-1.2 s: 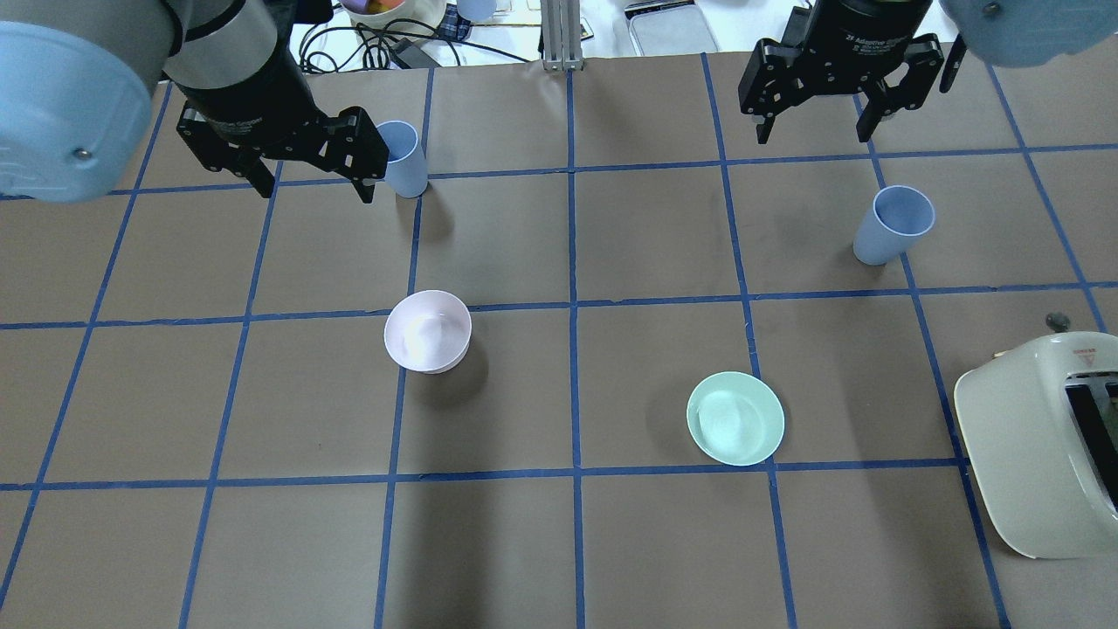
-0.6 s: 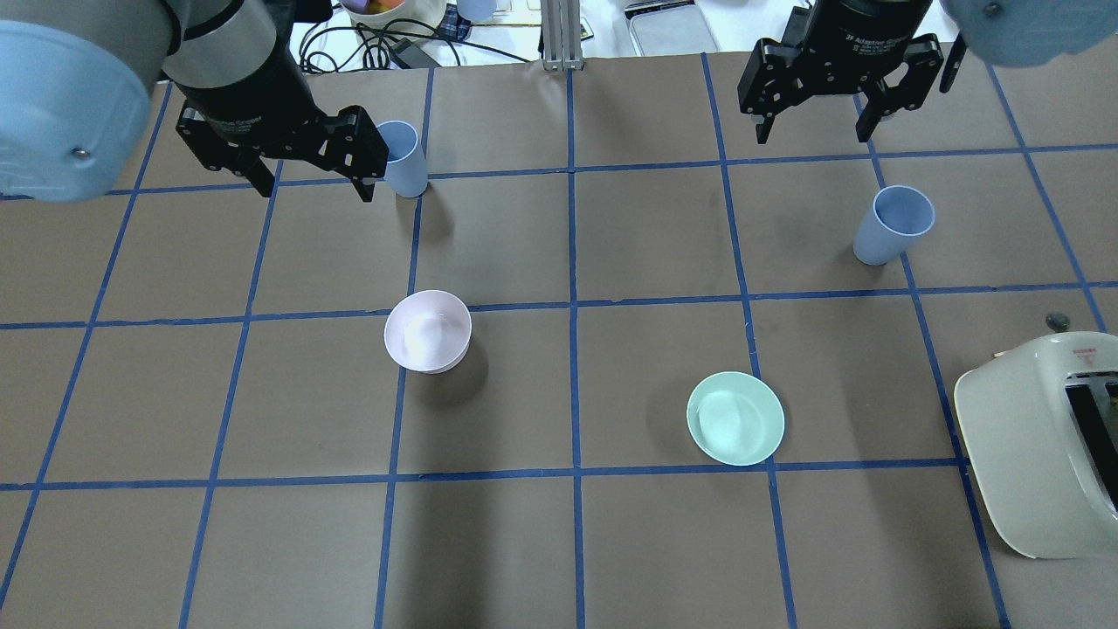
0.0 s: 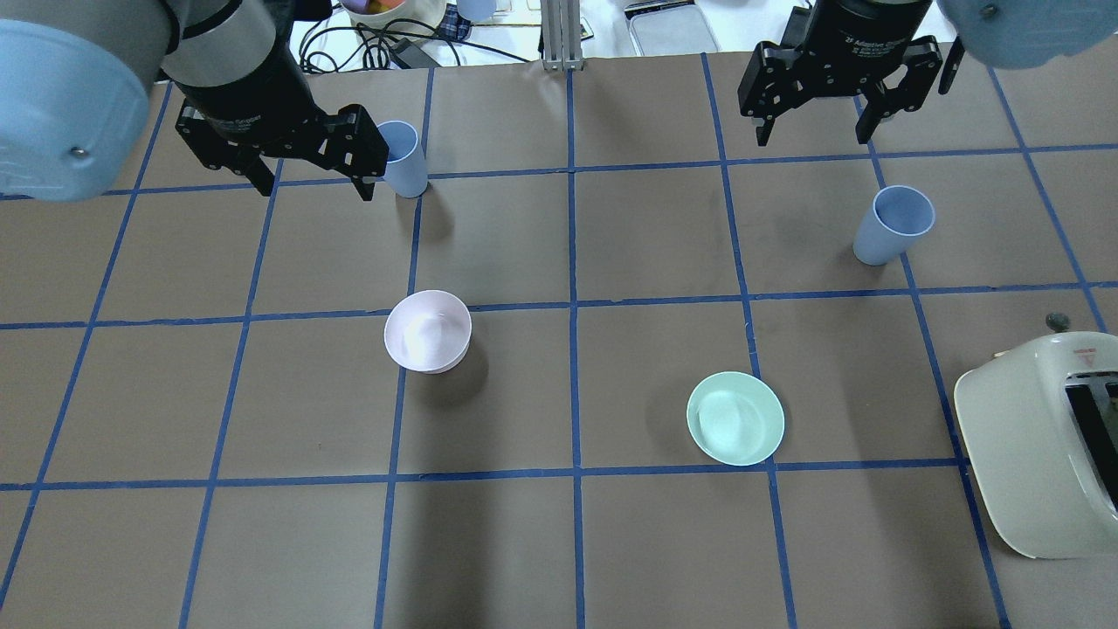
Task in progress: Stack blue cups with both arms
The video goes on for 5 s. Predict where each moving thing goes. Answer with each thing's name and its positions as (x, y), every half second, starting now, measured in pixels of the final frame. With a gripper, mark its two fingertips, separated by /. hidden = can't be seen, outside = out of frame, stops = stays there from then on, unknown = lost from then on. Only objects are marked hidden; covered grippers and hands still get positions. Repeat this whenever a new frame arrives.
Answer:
blue cup: (398, 159) (398, 159) (398, 159) (398, 159) (398, 159) (452, 156) (521, 206) (569, 255) stops
blue cup: (894, 224) (894, 224) (894, 224) (894, 224) (894, 224) (894, 224) (893, 226) (893, 219) (870, 190) (788, 163) (642, 176)
robot's left gripper: (275, 188)/(366, 192) (306, 163)/(389, 163) (364, 102)/(430, 104) (394, 133)/(449, 137) (405, 145)/(423, 148) (453, 137)/(456, 137) (571, 207)/(574, 207) (591, 243)/(595, 243) (542, 217)/(598, 215) (407, 173)/(484, 171) (335, 174)/(421, 172)
robot's right gripper: (763, 139)/(855, 138) (768, 140)/(859, 139) (819, 139)/(903, 136) (899, 165)/(970, 162) (901, 196)/(965, 194) (894, 219)/(952, 217) (902, 235)/(929, 235) (918, 225)/(921, 225) (898, 194)/(901, 194) (821, 169)/(824, 169) (668, 182)/(672, 183)

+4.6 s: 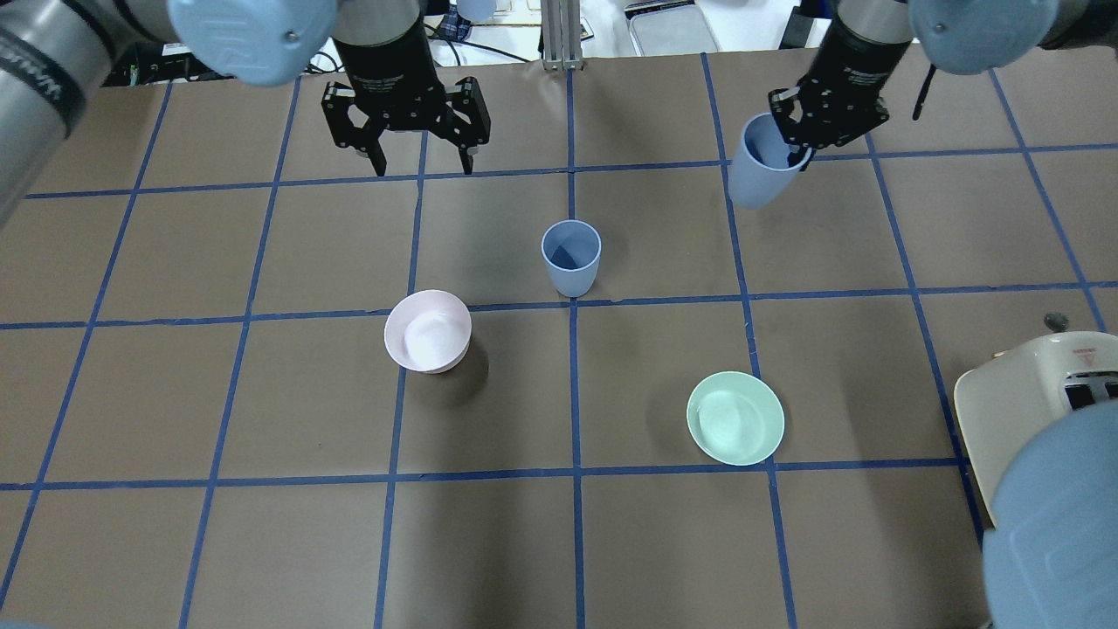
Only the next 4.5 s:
blue cup: (767, 159) (618, 179) (563, 202) (565, 219) (566, 235) stops
robot's left gripper: (389, 171)/(468, 169) (325, 174)/(412, 172) (295, 184)/(385, 181) (292, 187)/(382, 184) stops
robot's right gripper: (798, 167)/(801, 167) (646, 187)/(650, 187) (592, 209)/(596, 209) (593, 227)/(596, 227) (592, 236)/(596, 237) (605, 203)/(646, 206) (705, 153)/(784, 149) (757, 146)/(843, 133) (758, 153)/(845, 140) (756, 155)/(842, 143)

